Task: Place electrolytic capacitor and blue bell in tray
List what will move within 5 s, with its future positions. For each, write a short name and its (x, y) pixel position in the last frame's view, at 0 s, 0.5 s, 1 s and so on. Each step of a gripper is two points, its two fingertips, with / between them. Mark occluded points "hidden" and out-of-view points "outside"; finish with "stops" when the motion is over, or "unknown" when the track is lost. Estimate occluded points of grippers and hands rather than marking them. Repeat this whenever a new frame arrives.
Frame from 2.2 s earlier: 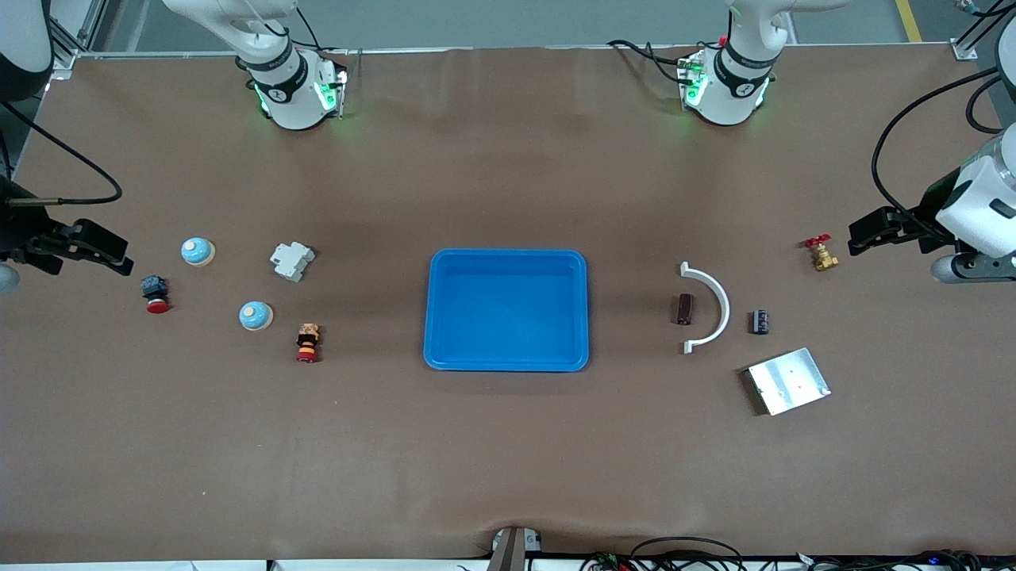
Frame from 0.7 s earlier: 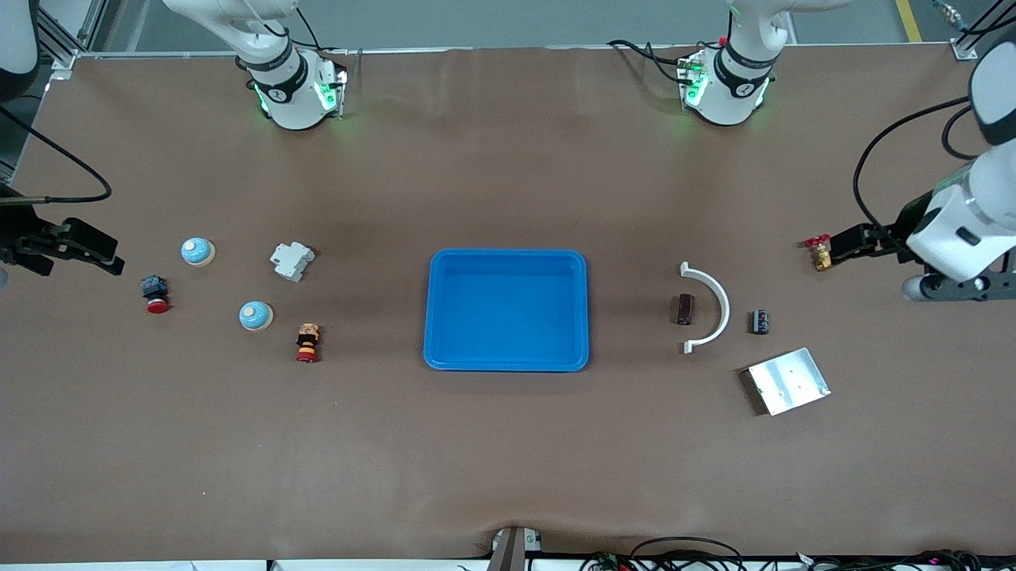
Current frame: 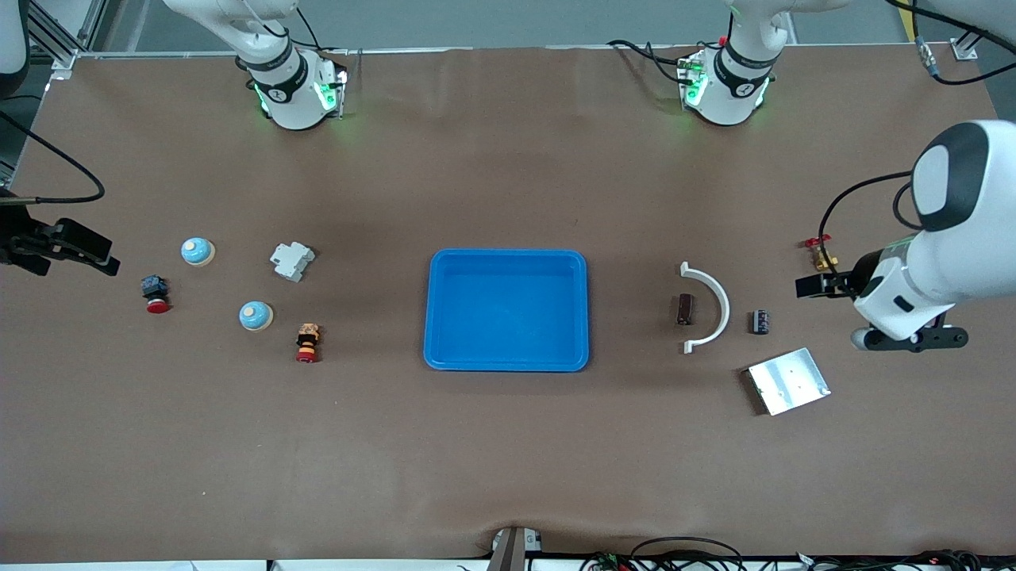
robot's left gripper: (800, 292)/(855, 289) (780, 311)/(831, 308) (764, 318)/(812, 315) (751, 321)/(796, 322) (753, 324)/(795, 326) (748, 317)/(789, 319) (743, 317)/(784, 319) (741, 318)/(781, 320) (752, 320)/(766, 320) (754, 324)/(769, 324) (766, 322)/(782, 321)
robot's right gripper: (51, 270)/(115, 270) (70, 270)/(131, 270) (86, 254)/(142, 254) (86, 236)/(137, 232) (104, 230)/(151, 226) (123, 233)/(168, 227) (142, 241)/(185, 234) (151, 245)/(192, 239) (163, 247)/(203, 241) (168, 252)/(208, 246) (178, 256)/(216, 250)

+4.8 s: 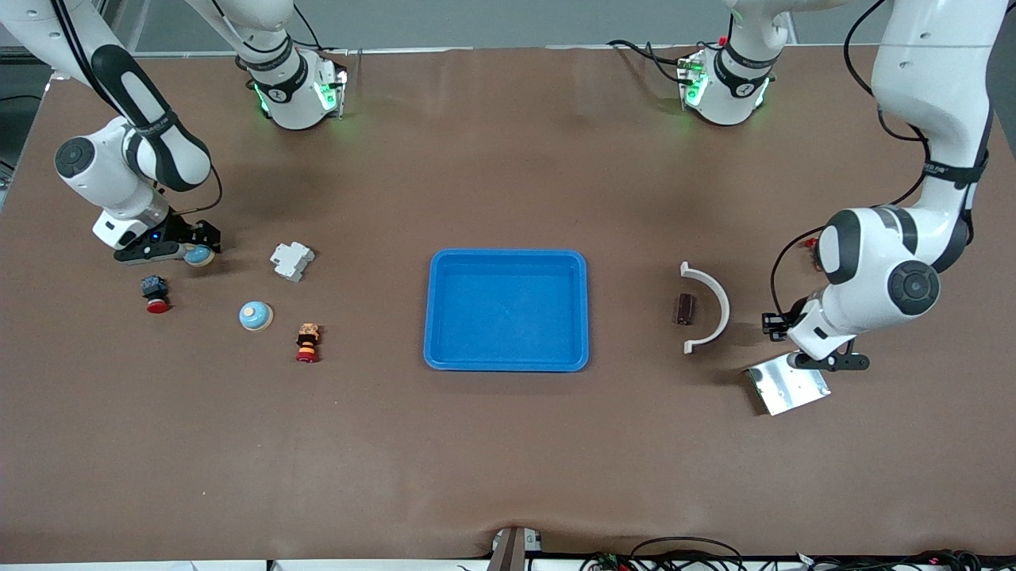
blue bell: (198, 252) (198, 252) (200, 254) (217, 249) (252, 235) (340, 228) (399, 249) (439, 276) (456, 283) (465, 288) (470, 289)
short black electrolytic capacitor: (775, 327) (760, 311) (685, 293) (623, 281) (565, 279) (549, 292) (543, 293) (543, 293) (545, 293) (552, 291) (554, 290)
robot's left gripper: (765, 327)/(780, 327) (746, 312)/(762, 309) (677, 297)/(692, 291) (626, 282)/(641, 275) (568, 279)/(582, 272) (552, 293)/(565, 286) (546, 293)/(559, 287) (547, 291)/(559, 285) (549, 291)/(561, 284) (540, 297)/(571, 281) (544, 306)/(581, 286)
robot's right gripper: (177, 255)/(215, 249) (180, 257)/(216, 251) (188, 257)/(215, 253) (188, 255)/(217, 251) (235, 236)/(266, 237) (332, 225)/(362, 231) (388, 246)/(417, 255) (427, 271)/(454, 283) (444, 277)/(470, 290) (452, 282)/(477, 294) (460, 284)/(484, 296)

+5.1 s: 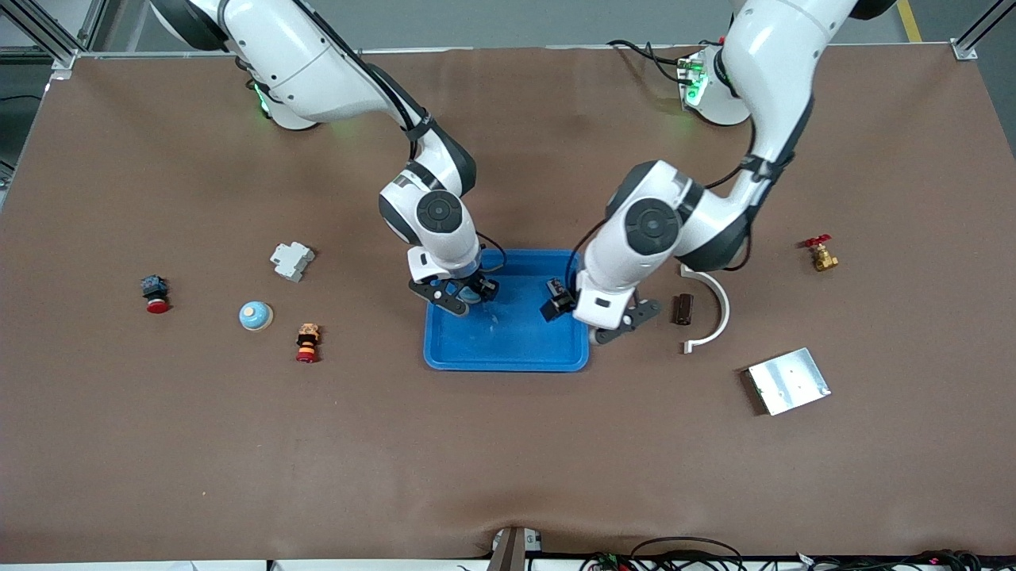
robot's left gripper: (550, 314)/(588, 293) (616, 342)/(658, 327) (667, 333)/(710, 329) (670, 319)/(712, 318) (667, 311)/(708, 312) (664, 310)/(704, 311) (663, 309)/(702, 310) (673, 309)/(688, 309) (674, 310)/(688, 310) (679, 318)/(692, 318) (672, 325)/(686, 324)
robot's right gripper: (460, 284)/(484, 296) (455, 282)/(488, 299) (450, 289)/(486, 308) (388, 309)/(431, 322) (305, 303)/(351, 308) (252, 311)/(296, 310) (221, 319)/(263, 316) (236, 320)/(276, 316) (231, 319)/(271, 314) (233, 318)/(272, 313) (241, 320)/(269, 316)

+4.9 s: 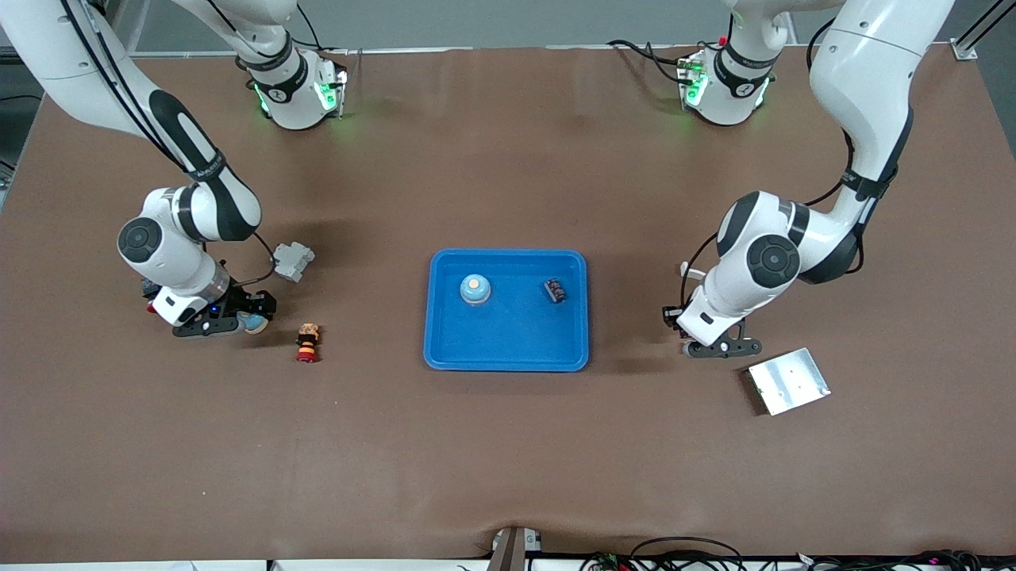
blue bell: (254, 319) (284, 317) (325, 306) (376, 306) (424, 319) (454, 326) (464, 328) (468, 327) stops
dark brown electrolytic capacitor: (675, 317) (655, 320) (606, 312) (570, 313) (554, 322) (549, 331) (551, 335) stops
robot's left gripper: (675, 324)/(689, 323) (653, 326)/(667, 323) (606, 320)/(620, 314) (570, 319)/(583, 312) (549, 324)/(561, 317) (548, 334)/(559, 326) (549, 335)/(559, 327) (551, 338)/(562, 330) (549, 342)/(566, 329) (544, 355)/(575, 331) (572, 380)/(603, 352)
robot's right gripper: (240, 320)/(268, 316) (271, 317)/(300, 315) (312, 303)/(342, 306) (366, 301)/(396, 306) (413, 314)/(442, 322) (446, 321)/(474, 330) (458, 320)/(485, 329) (461, 322)/(487, 332) (456, 321)/(492, 335) (452, 325)/(490, 340) (422, 331)/(463, 342)

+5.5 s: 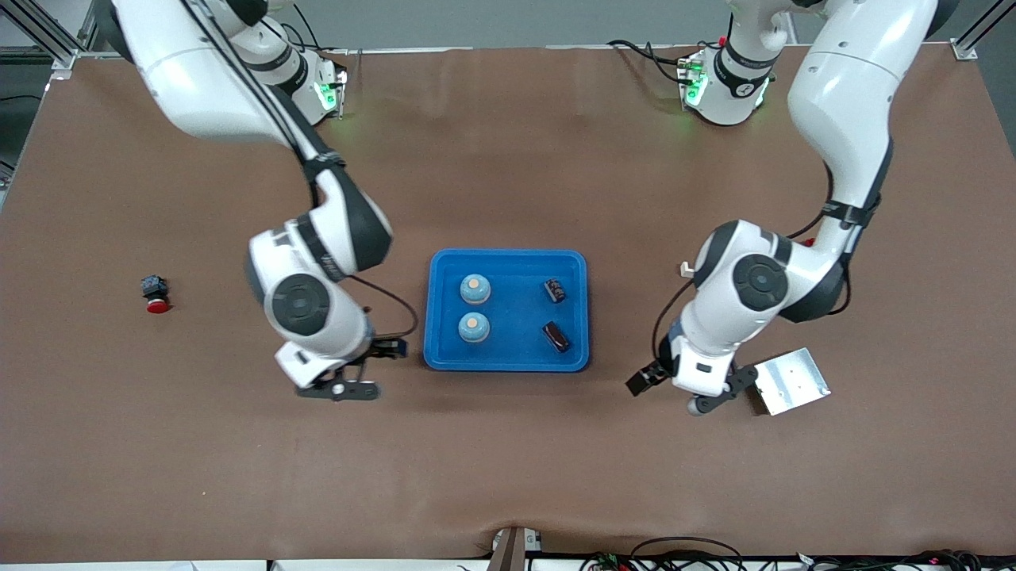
robot's left gripper: (637, 390)/(673, 368) (706, 379)/(747, 367) (761, 364)/(807, 365) (788, 360)/(836, 363) (800, 351)/(853, 355) (818, 359)/(873, 362) (808, 335)/(863, 339) (806, 328)/(861, 333) (803, 330)/(858, 334) (806, 333)/(864, 337) (812, 333)/(871, 336)
robot's right gripper: (339, 352)/(388, 354) (232, 347)/(286, 345) (170, 338)/(228, 336) (118, 311)/(180, 312) (100, 281)/(163, 282) (66, 267)/(129, 266) (62, 253)/(125, 253) (55, 240)/(117, 242) (50, 233)/(113, 236) (47, 238)/(110, 242) (48, 242)/(112, 243)

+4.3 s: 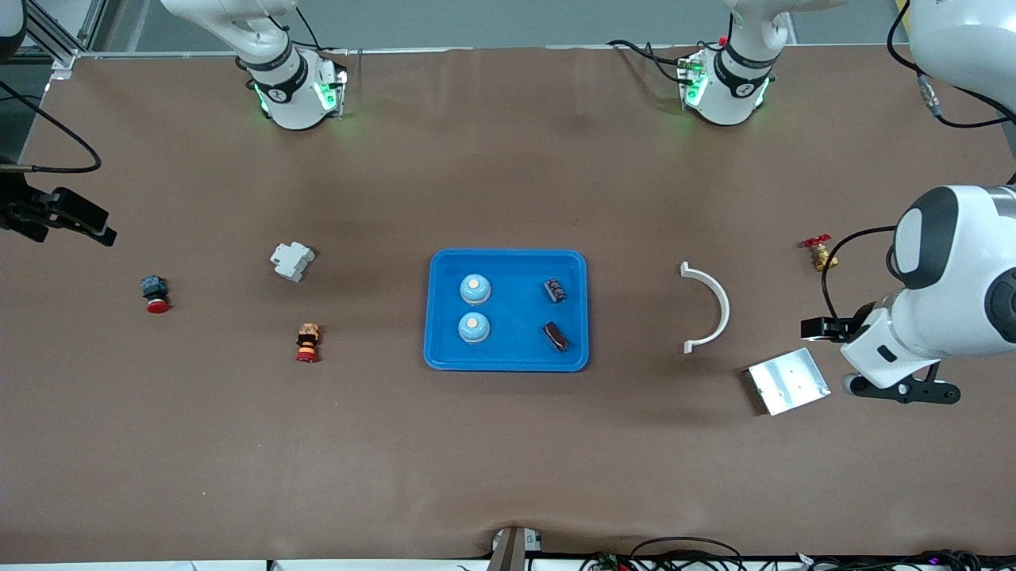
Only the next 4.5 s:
robot's left gripper: (809, 333)/(867, 337) (810, 333)/(869, 336) (825, 324)/(889, 327) (833, 279)/(898, 281) (854, 259)/(918, 258) (874, 238)/(943, 236) (880, 234)/(946, 232) (881, 234)/(945, 231) (876, 246)/(940, 242) (870, 246)/(934, 242)

